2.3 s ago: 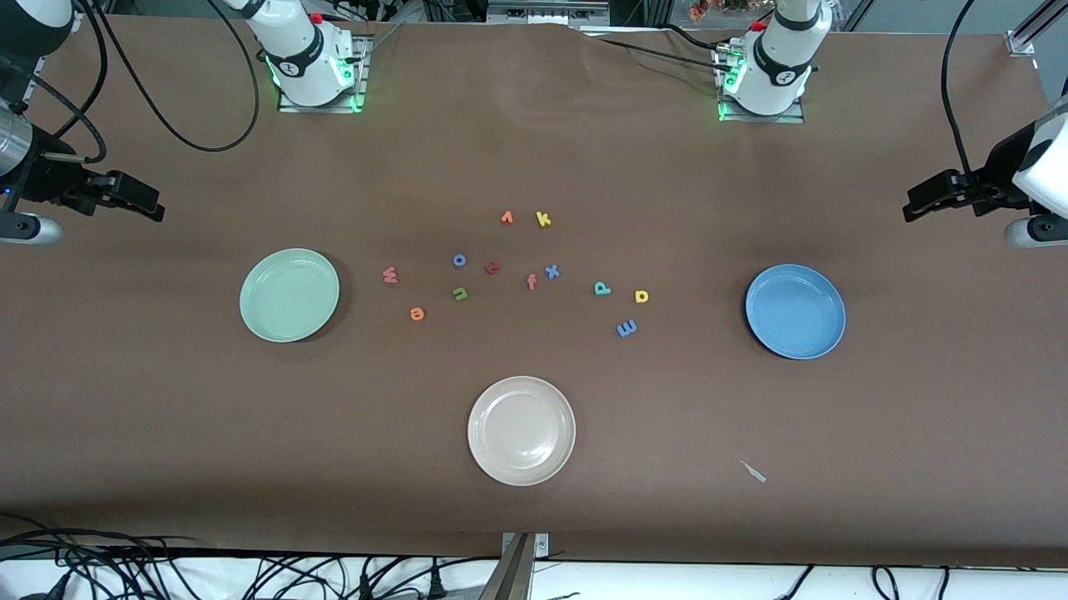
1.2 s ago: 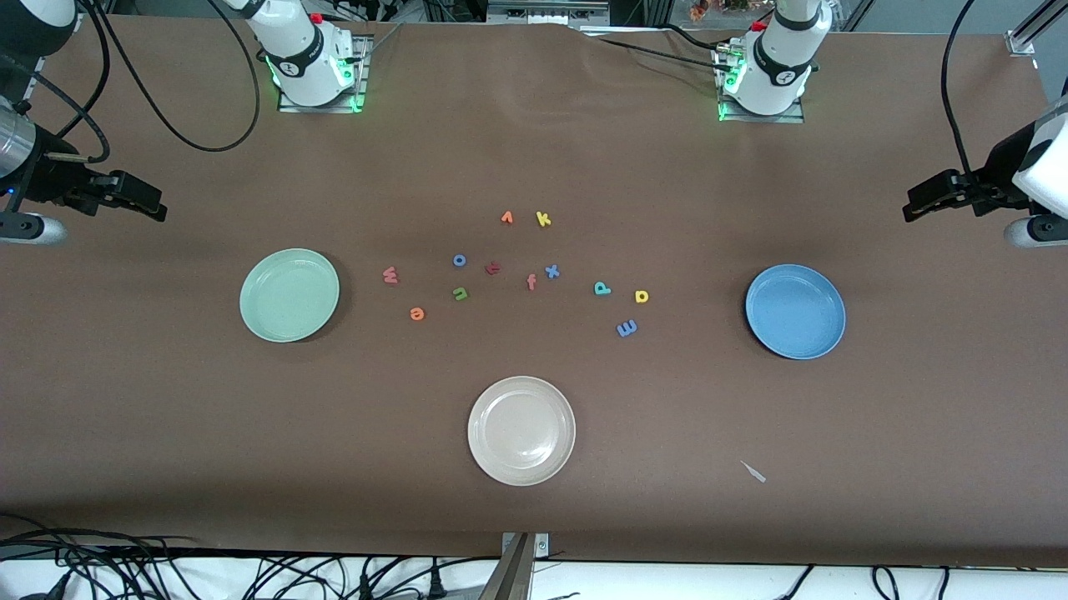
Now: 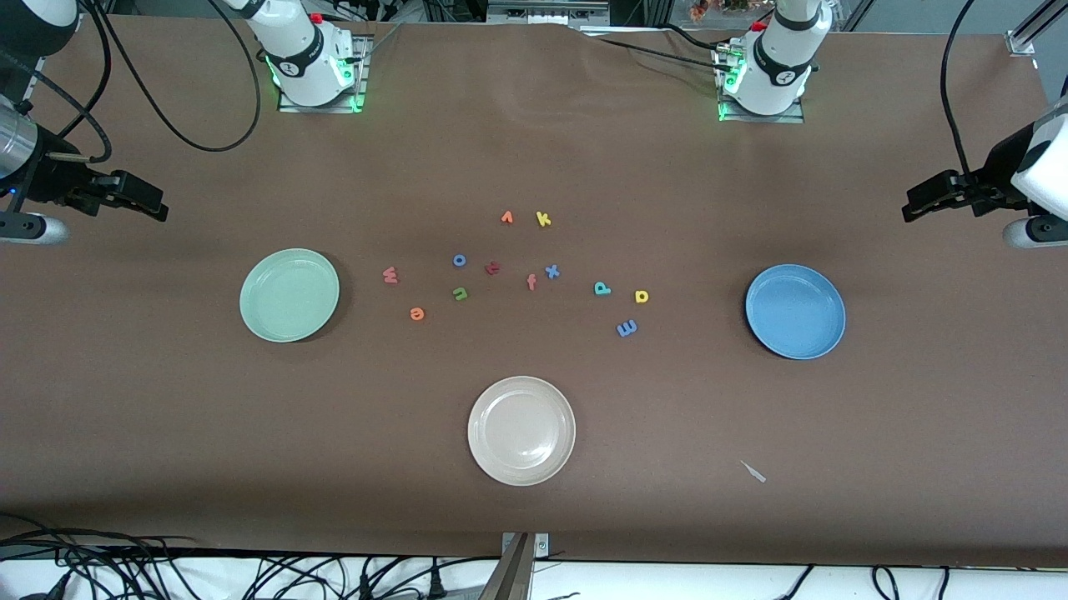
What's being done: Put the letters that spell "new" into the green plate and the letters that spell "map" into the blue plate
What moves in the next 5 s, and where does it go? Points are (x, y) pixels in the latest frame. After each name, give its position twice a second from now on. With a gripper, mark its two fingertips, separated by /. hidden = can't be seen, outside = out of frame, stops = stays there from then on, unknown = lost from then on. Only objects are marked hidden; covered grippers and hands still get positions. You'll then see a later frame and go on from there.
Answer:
robot's left gripper: (906, 215)/(971, 209) (906, 215)/(971, 210) (906, 216)/(970, 210) (874, 237)/(934, 231) (756, 267)/(812, 268) (673, 274)/(724, 271) (619, 280)/(663, 276) (620, 290)/(661, 286) (623, 294)/(658, 292) (632, 297)/(644, 296) (655, 302)/(667, 302)
robot's right gripper: (100, 210)/(163, 215) (100, 211)/(162, 216) (101, 220)/(162, 228) (105, 221)/(166, 230) (105, 222)/(167, 230) (110, 220)/(171, 229) (224, 253)/(278, 267) (374, 273)/(412, 302) (431, 274)/(457, 303) (443, 281)/(464, 310) (450, 289)/(465, 309)

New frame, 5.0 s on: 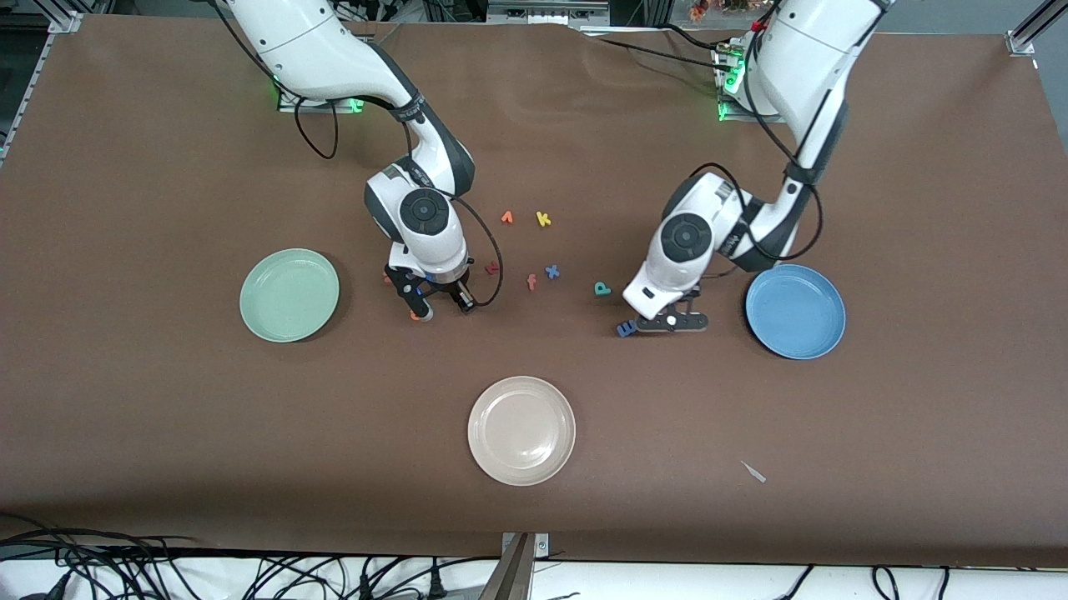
robot's left gripper: (650, 302)/(663, 301) (745, 310)/(759, 313) (788, 309)/(810, 317) (704, 301)/(749, 308) (611, 291)/(654, 285) (585, 288)/(625, 276) (585, 291)/(617, 280) (591, 292)/(607, 287) (593, 292)/(606, 288) (639, 301)/(652, 298) (717, 298)/(732, 300)
robot's right gripper: (450, 289)/(465, 309) (450, 296)/(457, 304) (367, 297)/(377, 304) (286, 286)/(298, 292) (287, 277)/(325, 296) (355, 267)/(389, 292) (361, 267)/(403, 269) (361, 268)/(401, 264) (381, 272)/(406, 266) (381, 276)/(404, 270) (382, 279)/(394, 276)

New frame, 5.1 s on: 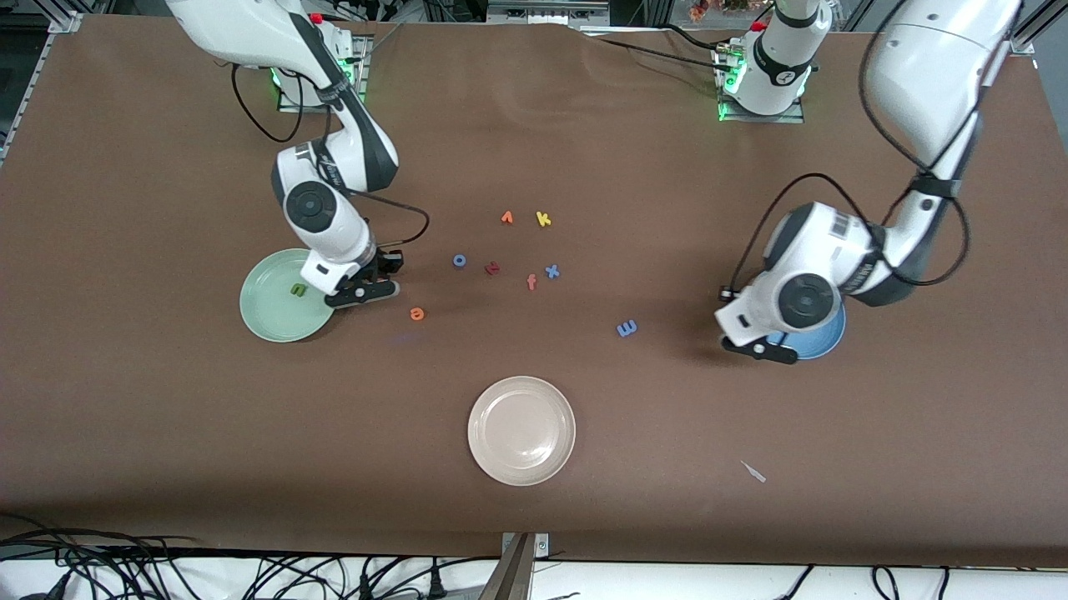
orange letter e: (417, 313) (417, 313) (417, 313) (417, 313) (417, 313) (417, 313) hidden hidden hidden hidden (277, 290)
blue letter m: (626, 328) (626, 328) (626, 328) (626, 328) (626, 328) hidden hidden hidden hidden hidden (809, 318)
robot's left gripper: (740, 299)/(754, 302) (789, 303)/(811, 312) (709, 309)/(754, 313) (619, 314)/(660, 302) (606, 323)/(643, 306) (604, 331)/(639, 314) (611, 332)/(632, 321) (616, 332)/(631, 324) (680, 332)/(699, 328) (773, 324)/(792, 328) (791, 306)/(832, 317)
robot's right gripper: (373, 280)/(385, 277) (295, 279)/(308, 277) (296, 282)/(321, 276) (327, 280)/(372, 281) (379, 293)/(417, 305) (399, 303)/(428, 320) (405, 307)/(428, 322) (412, 313)/(422, 320) (367, 309)/(380, 316) (269, 289)/(283, 292) (259, 287)/(280, 291)

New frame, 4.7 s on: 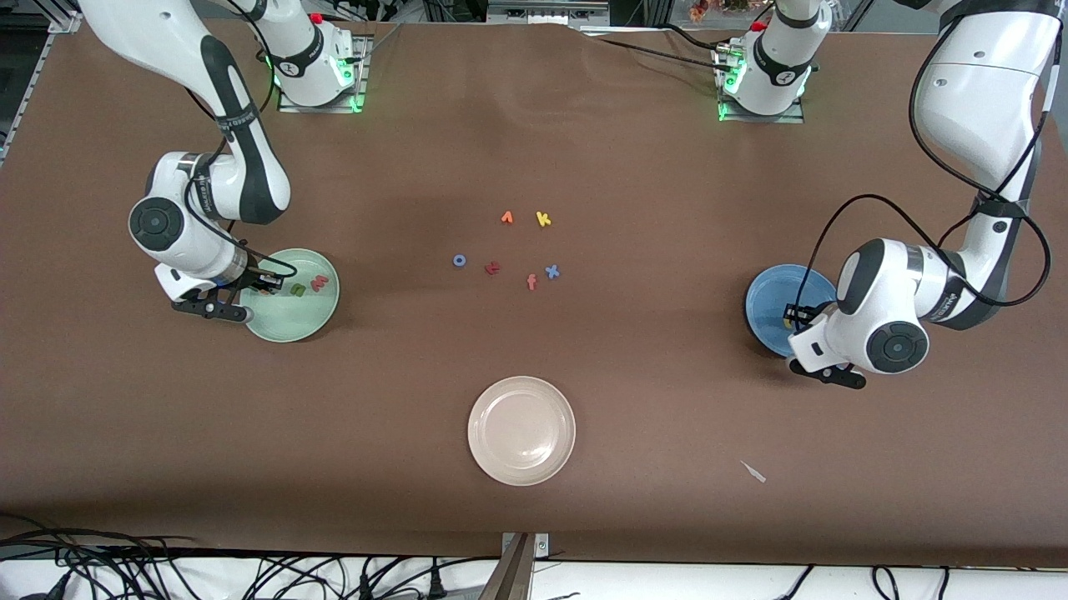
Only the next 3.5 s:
robot's left gripper: (795, 312)/(820, 318) (810, 303)/(860, 314) (863, 290)/(919, 294) (924, 247)/(991, 242) (912, 190)/(984, 188) (906, 168)/(975, 167) stops
robot's right gripper: (258, 288)/(272, 290) (251, 286)/(285, 292) (212, 283)/(257, 284) (116, 274)/(175, 271) (74, 208)/(140, 208) stops

